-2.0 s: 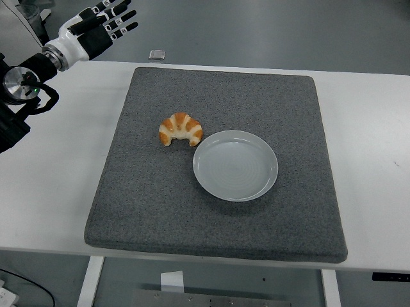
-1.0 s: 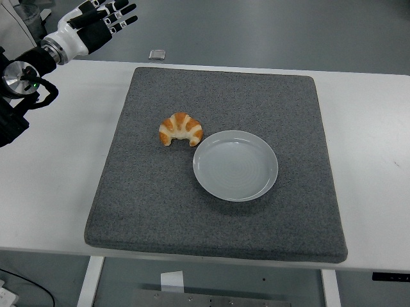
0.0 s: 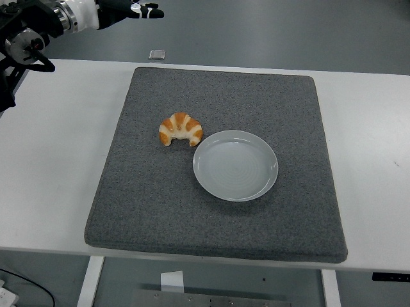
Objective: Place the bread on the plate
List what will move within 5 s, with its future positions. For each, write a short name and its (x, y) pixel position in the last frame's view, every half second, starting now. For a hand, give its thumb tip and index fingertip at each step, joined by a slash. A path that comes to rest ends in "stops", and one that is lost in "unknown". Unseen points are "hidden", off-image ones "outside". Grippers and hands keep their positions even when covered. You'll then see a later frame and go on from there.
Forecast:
croissant: (181, 129) (181, 129) (181, 129) (181, 129) (181, 129) (181, 129) (181, 129) (181, 128) (179, 125) (176, 117) (170, 79)
black and white robot hand: (162, 14)/(151, 0) (176, 47)/(186, 4) (179, 80)/(211, 30) (179, 112)/(214, 69) (182, 139)/(216, 104) (181, 147)/(215, 113) (182, 148)/(213, 115) (183, 144)/(207, 122) (185, 137)/(202, 125) (183, 128)/(199, 119) (177, 91)/(194, 81)

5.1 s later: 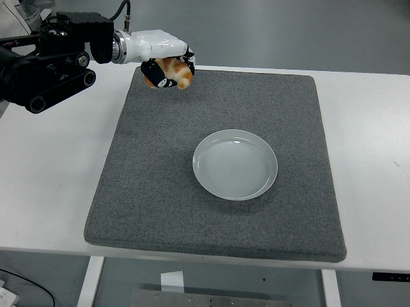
croissant: (168, 71) (193, 47) (220, 45) (247, 70) (248, 109) (239, 140) (235, 154) (232, 157) (231, 158) stops
black and white robot hand: (176, 83)/(193, 74) (201, 61)/(220, 50) (227, 60)/(250, 49) (254, 85)/(278, 76) (255, 123)/(277, 117) (245, 152)/(265, 147) (241, 165)/(260, 161) (237, 167)/(256, 162) (235, 171)/(261, 160) (235, 173)/(279, 144) (245, 146)/(282, 103)

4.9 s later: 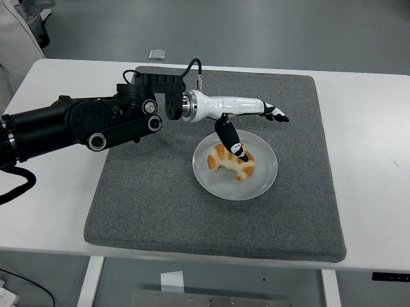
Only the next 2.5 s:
black and white robot hand: (247, 161)/(288, 121) (239, 105)/(264, 53) (191, 51)/(198, 20) (144, 13)/(145, 0) (107, 13)/(122, 0) (106, 23)/(122, 0)

